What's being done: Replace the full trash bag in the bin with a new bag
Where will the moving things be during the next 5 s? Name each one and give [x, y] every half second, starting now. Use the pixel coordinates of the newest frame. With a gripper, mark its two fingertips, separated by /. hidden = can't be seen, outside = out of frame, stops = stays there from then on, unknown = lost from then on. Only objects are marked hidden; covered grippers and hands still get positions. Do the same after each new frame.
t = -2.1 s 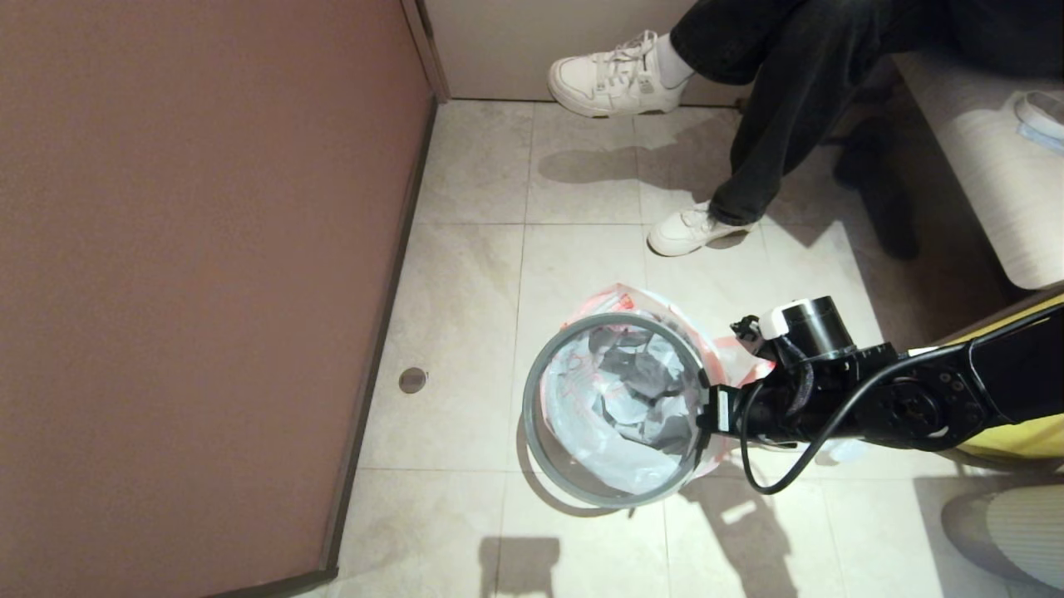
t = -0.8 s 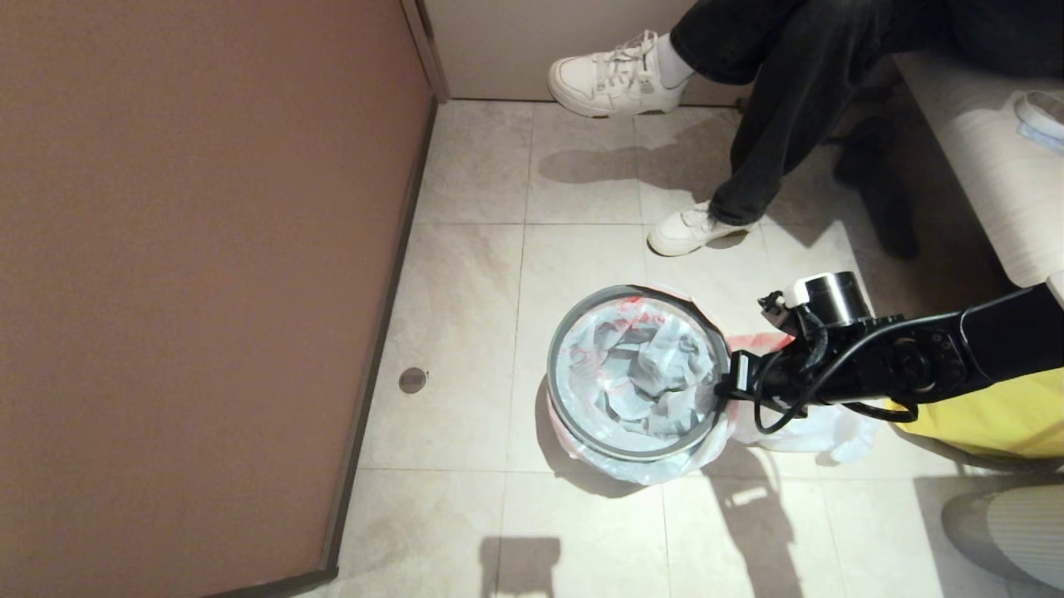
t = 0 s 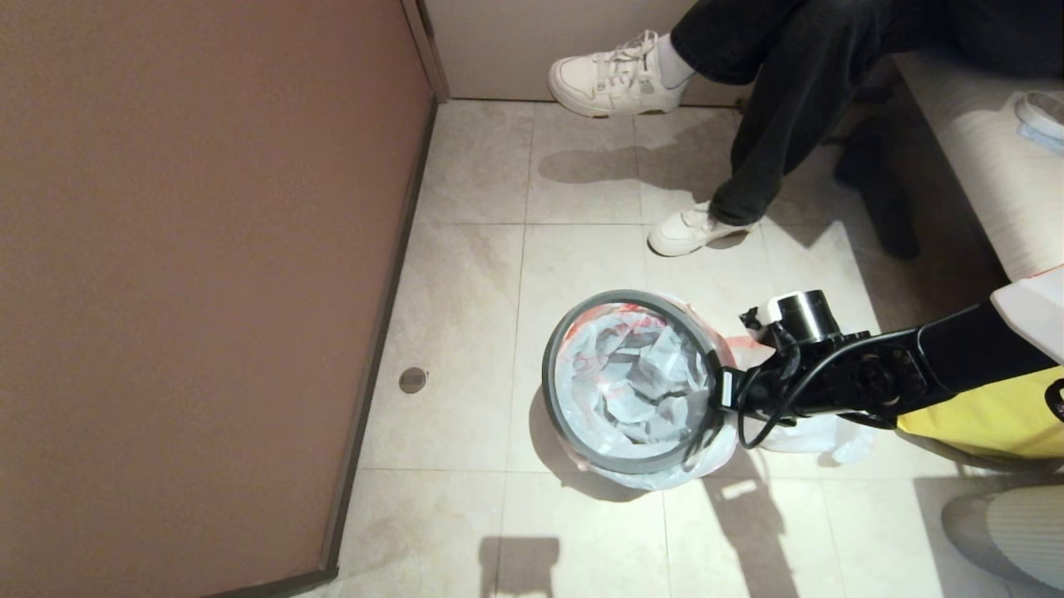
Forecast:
gray trash bin rim ring: [633, 382] [635, 371] [647, 370] [656, 381] [645, 392] [641, 403] [637, 414] [632, 397] stops
robot's right gripper: [718, 400]/[720, 401] [721, 380]/[723, 381] [737, 380]/[739, 380] [744, 388]/[747, 389] [738, 391]/[741, 391] [736, 417]/[739, 417] [730, 404]/[733, 404] [725, 390]/[727, 390] [732, 394]/[735, 394] [721, 394]/[723, 394] [724, 389]/[727, 390]

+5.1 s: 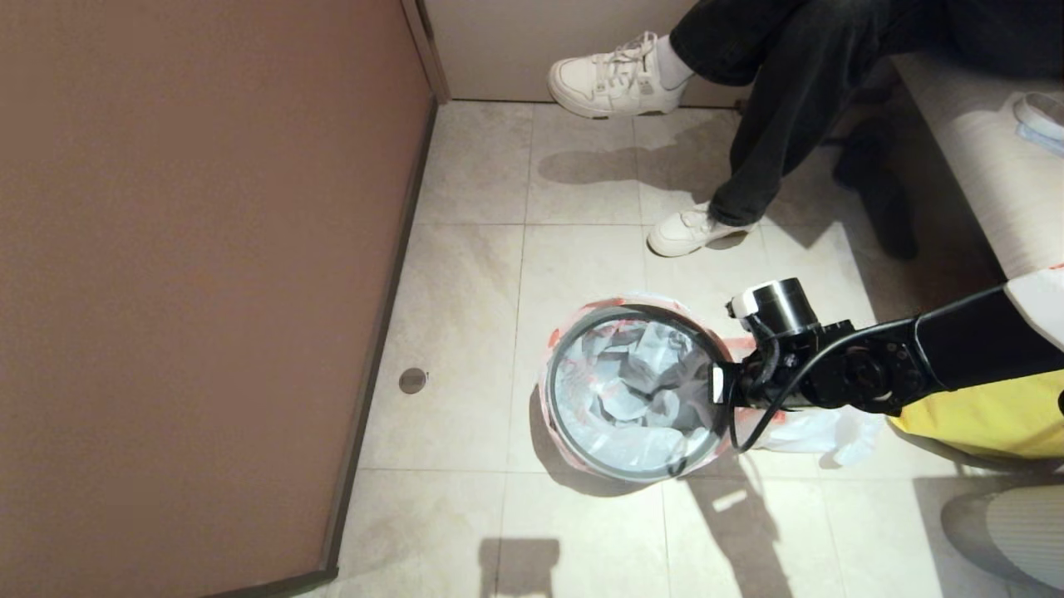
gray trash bin rim ring: [638, 392] [642, 390] [640, 392] [638, 392] [635, 390] [636, 385] [637, 380] [639, 379] [643, 377] [649, 365] [645, 364]
trash bin lined with white bag: [637, 390] [638, 389] [637, 390] [636, 390] [633, 389] [633, 384] [633, 380] [636, 379] [639, 375] [646, 365] [644, 365]
robot's right gripper: [728, 386]/[730, 386] [732, 381]/[735, 381] [732, 389]/[735, 389] [724, 398]/[727, 398] [723, 383]/[725, 384] [725, 379]/[728, 379] [724, 370]/[727, 370] [729, 370]/[732, 370] [731, 368]/[734, 368] [741, 358]/[744, 359] [713, 359]/[742, 361]

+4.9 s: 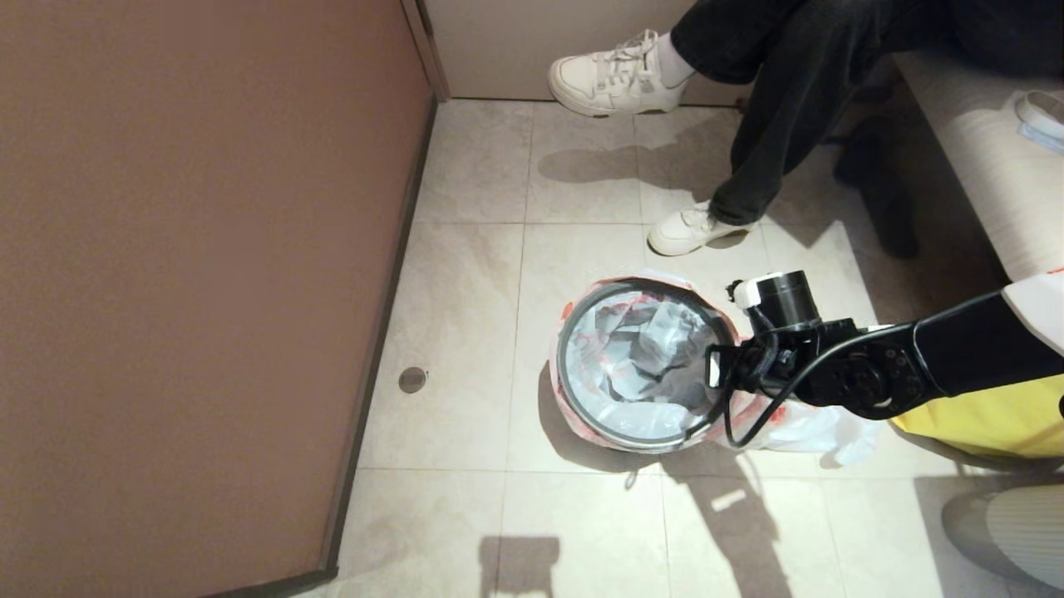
robot's left gripper: outside outside outside outside outside outside outside [255, 500]/[256, 502] [523, 390]/[524, 391] [553, 377]/[575, 381] [547, 380]/[597, 386]
robot's right gripper: [717, 362]/[740, 364] [709, 350]/[764, 355] [730, 361]/[742, 361] [749, 371]/[751, 371] [863, 366]/[865, 366] outside outside outside stops

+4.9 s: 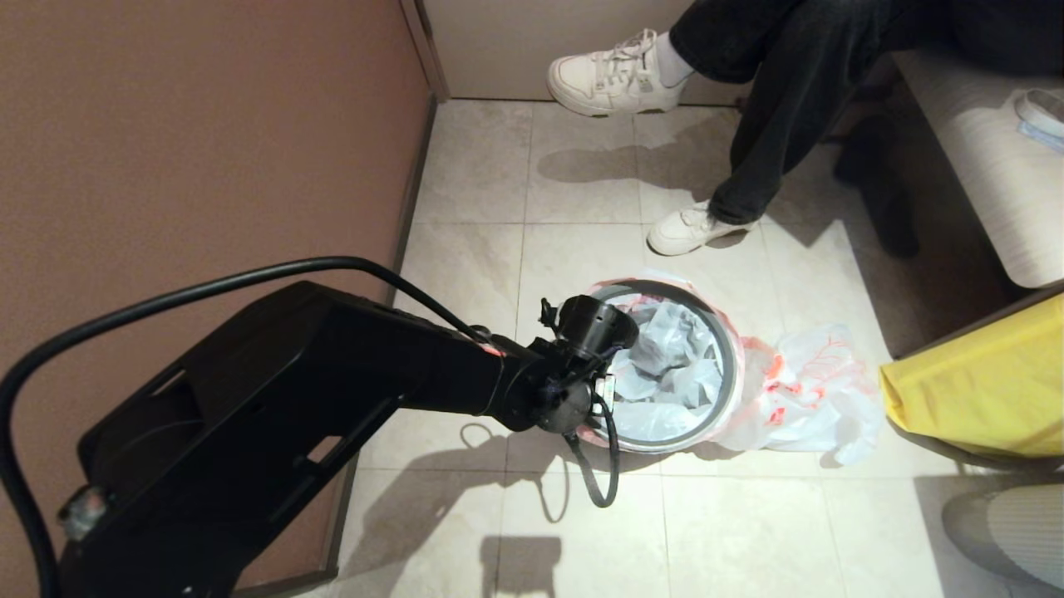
gray trash bin rim ring: [647, 365] [648, 365] [650, 370] [653, 375] [668, 375] [678, 376] [668, 379] [657, 382] [649, 383] stops
trash bin lined with white bag: [645, 365] [647, 365] [652, 370] [657, 375] [667, 376] [674, 377] [667, 378] [660, 380] [654, 380] stops
robot's left gripper: [548, 381]/[594, 387] [548, 377]/[582, 381] [562, 372]/[566, 373] [560, 366]/[563, 366] [575, 371]/[578, 371] [573, 382]/[576, 382] [571, 372]/[574, 372] [557, 377]/[561, 377] [549, 378]/[553, 378] [545, 380]/[555, 381] [526, 368]/[573, 370]

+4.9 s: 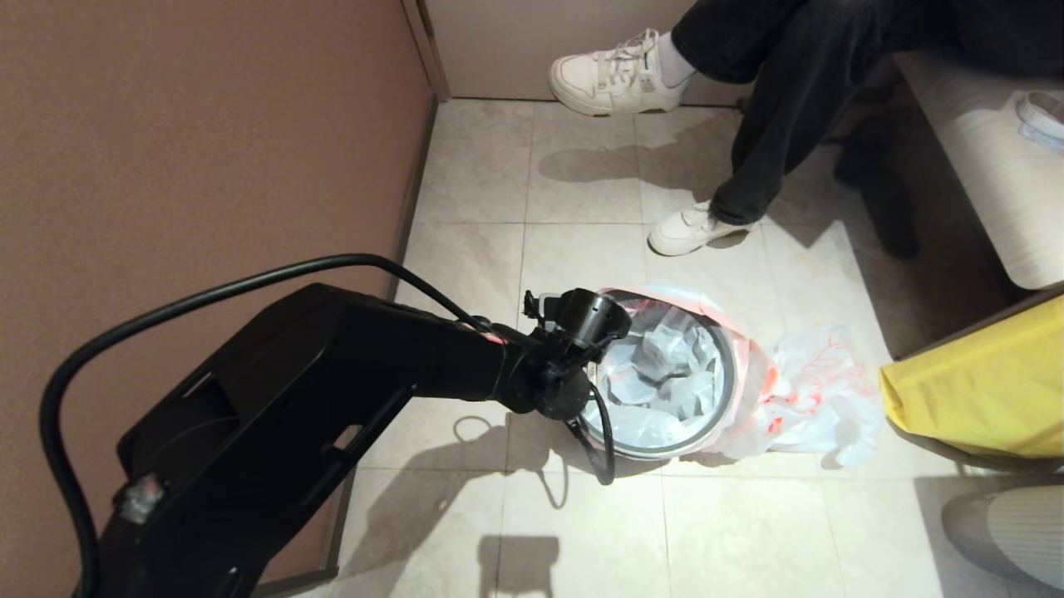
robot's left gripper: [527, 370]/[570, 372] [520, 354]/[584, 358] [548, 352]/[566, 353] [556, 355]/[557, 355] [552, 360]/[554, 360] stops
robot's right gripper: outside outside outside [840, 393]/[842, 392] [766, 351]/[768, 351] [754, 341]/[755, 341] [745, 344]/[747, 344] [746, 340]/[747, 340] [762, 331]/[763, 331] [753, 344]/[754, 344] [749, 353]/[750, 353]

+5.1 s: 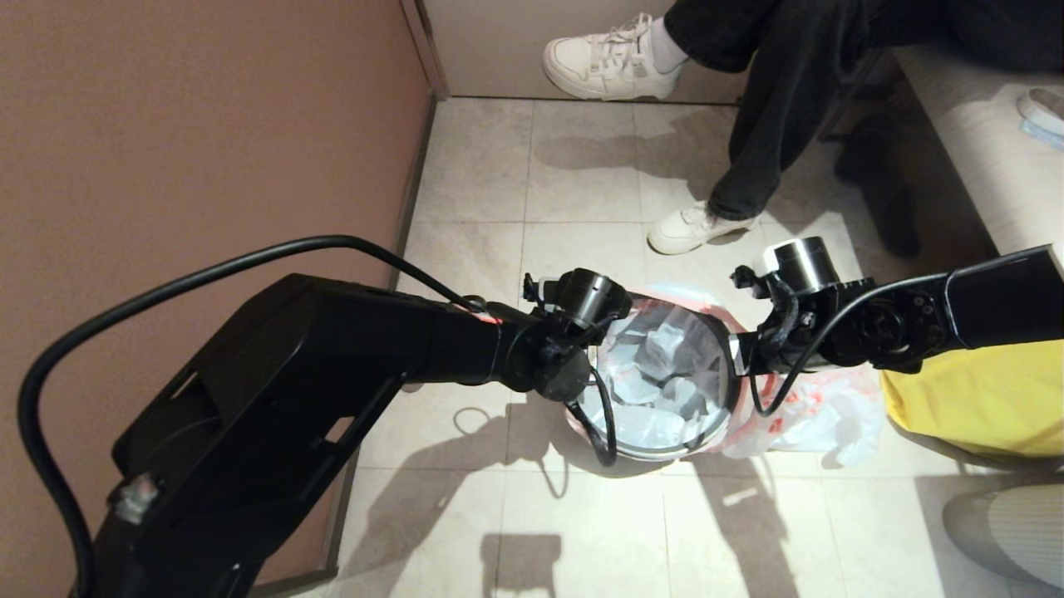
robot's left gripper: [548, 358]/[549, 358] [552, 361]/[553, 361] [558, 372]/[560, 372] [561, 376]/[562, 376] [560, 376]/[561, 376] [545, 354]/[546, 354] [521, 278]/[522, 279] [464, 262]/[465, 262] [216, 243]/[218, 243] outside outside
robot's right gripper: [747, 354]/[749, 354] [744, 358]/[746, 358] [743, 361]/[744, 361] [733, 363]/[734, 363] [729, 357]/[731, 356] [748, 343]/[750, 343] [858, 306]/[860, 306] [1038, 288]/[1040, 289] outside outside outside

